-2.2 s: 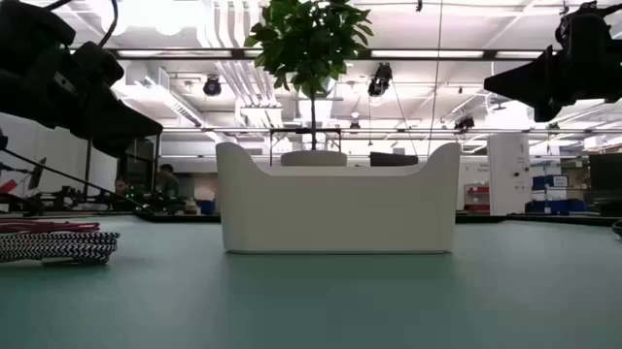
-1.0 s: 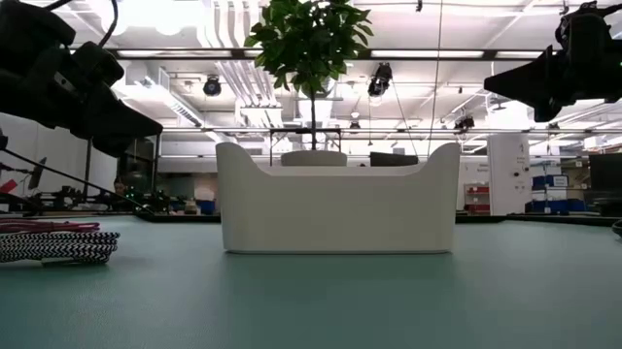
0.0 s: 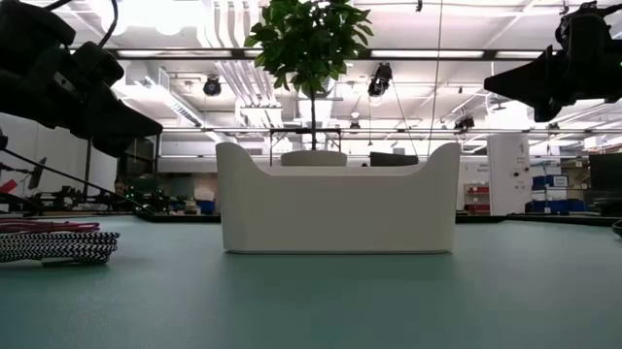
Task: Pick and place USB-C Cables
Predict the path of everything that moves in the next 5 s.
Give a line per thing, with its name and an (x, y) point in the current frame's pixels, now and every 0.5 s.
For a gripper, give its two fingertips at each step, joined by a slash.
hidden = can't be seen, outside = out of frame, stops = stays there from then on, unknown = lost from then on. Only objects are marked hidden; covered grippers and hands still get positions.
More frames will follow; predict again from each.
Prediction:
robot's left gripper: (159, 138)/(159, 138) (159, 138)/(159, 138) (171, 67)/(171, 67) (167, 31)/(167, 31) (181, 42)/(181, 42) (195, 64)/(195, 64) (199, 72)/(199, 72) (203, 85)/(203, 85) (206, 98)/(206, 98) (206, 100)/(206, 100) (205, 78)/(205, 78)
robot's right gripper: (483, 97)/(483, 98) (483, 95)/(483, 97) (482, 95)/(482, 98) (477, 77)/(477, 79) (453, 42)/(453, 44) (425, 44)/(426, 45) (398, 75)/(399, 76) (413, 139)/(415, 139) (405, 166)/(410, 166) (400, 166)/(415, 166) (405, 187)/(422, 187)

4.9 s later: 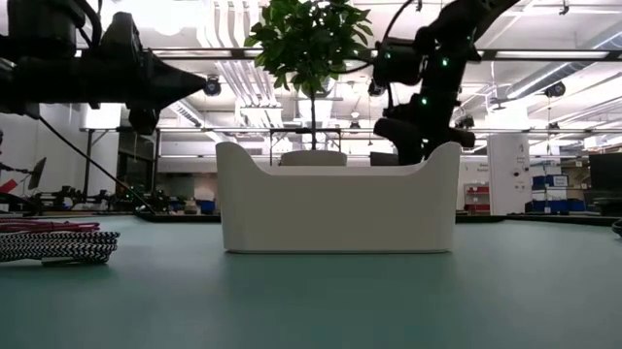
white coiled USB-C cable: hidden hidden hidden hidden hidden hidden (408, 114) (389, 98) (359, 81) (345, 92) (342, 105)
robot's right gripper: (405, 181)/(421, 181) (397, 199)/(414, 201) (396, 210)/(413, 211) (398, 230)/(409, 229) (402, 213)/(404, 213) (407, 195)/(409, 196) (396, 133)/(398, 134) (373, 95)/(374, 96) (341, 87)/(341, 89) (330, 100)/(330, 102) (323, 98)/(323, 100)

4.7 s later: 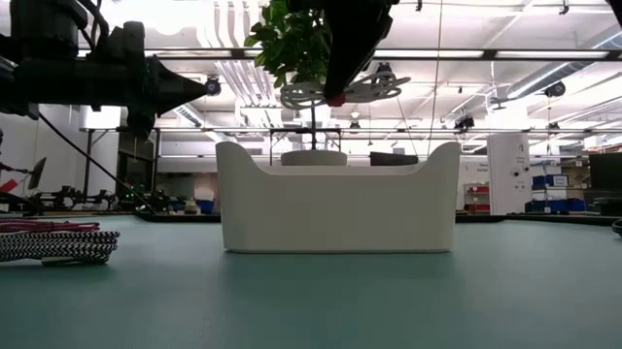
white coiled USB-C cable: (343, 92) (341, 113) (339, 133) (336, 154) (333, 166) (327, 174) (320, 174) hidden hidden hidden hidden
robot's left gripper: (206, 88)/(206, 88) (206, 88)/(206, 88) (206, 89)/(206, 89) (208, 97)/(208, 97) (211, 112)/(211, 112) (212, 119)/(212, 119) stops
robot's right gripper: (329, 99)/(329, 101) (310, 105)/(310, 107) (319, 149)/(319, 150) (318, 158)/(318, 158) (315, 170)/(315, 170) (312, 180)/(313, 179) (305, 178)/(306, 178) (310, 191)/(311, 191) (315, 205)/(316, 204) (308, 206)/(309, 205) (313, 215)/(314, 214)

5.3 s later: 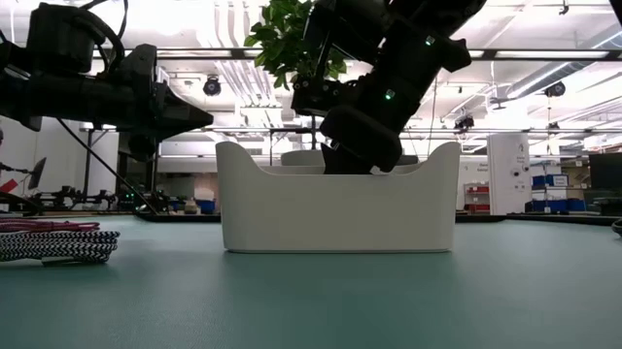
red coiled USB-C cable: (45, 228) (45, 228) (45, 228) (45, 228) (45, 228) (45, 228) (45, 228) (45, 228) (46, 228) (52, 228) (61, 228)
robot's left gripper: (212, 118)/(212, 118) (212, 118)/(212, 118) (212, 123)/(212, 123) (192, 185)/(192, 185) (81, 188)/(81, 188) (40, 211)/(40, 211) (37, 213)/(49, 217) (46, 218)/(63, 225) (40, 227)/(55, 237) (53, 234)/(58, 236) (72, 232)/(73, 233)
robot's right gripper: (312, 214)/(313, 212) (298, 196)/(300, 194) (320, 105)/(321, 105) (363, 42)/(363, 42) outside (413, 1)/(413, 2) (415, 8)/(415, 9) (415, 9)/(415, 10) (415, 9)/(415, 10) (417, 14)/(416, 15) (418, 17)/(417, 18)

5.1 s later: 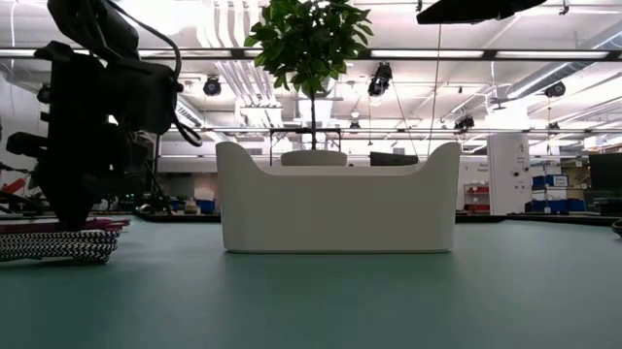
red coiled USB-C cable: (63, 228) (63, 207) (68, 146) (95, 76) (156, 15) (277, 1) (280, 19) (348, 57) (359, 85) (349, 124) (339, 162)
robot's left gripper: (74, 232)/(75, 233) (70, 217)/(71, 218) (86, 155)/(87, 156) (77, 91)/(78, 90) outside outside (302, 26)/(303, 24) (357, 62)/(358, 60) (362, 93)/(362, 92) (342, 152)/(342, 151) (335, 173)/(335, 173)
robot's right gripper: (418, 18)/(417, 19) (418, 18)/(417, 19) (419, 22)/(418, 22) (425, 28)/(423, 28) (432, 33)/(431, 34) (454, 22)/(450, 24) outside outside outside outside outside

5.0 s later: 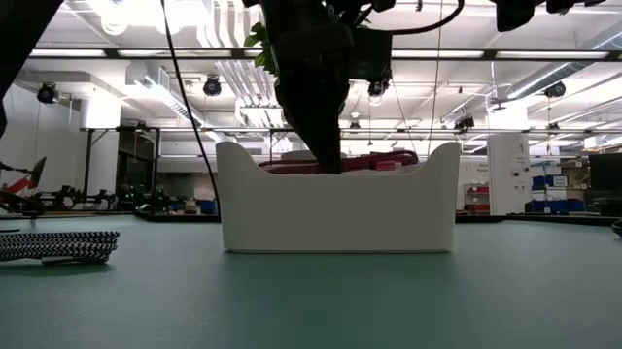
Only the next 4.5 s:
robot's left gripper: (335, 173)/(335, 173) (332, 175)/(332, 174) (329, 175)/(330, 175) (319, 189)/(319, 189) (349, 183)/(349, 183) (338, 209)/(338, 209) (333, 224)/(334, 224) (338, 222)/(340, 222) (355, 189)/(357, 188) (336, 75)/(336, 70)

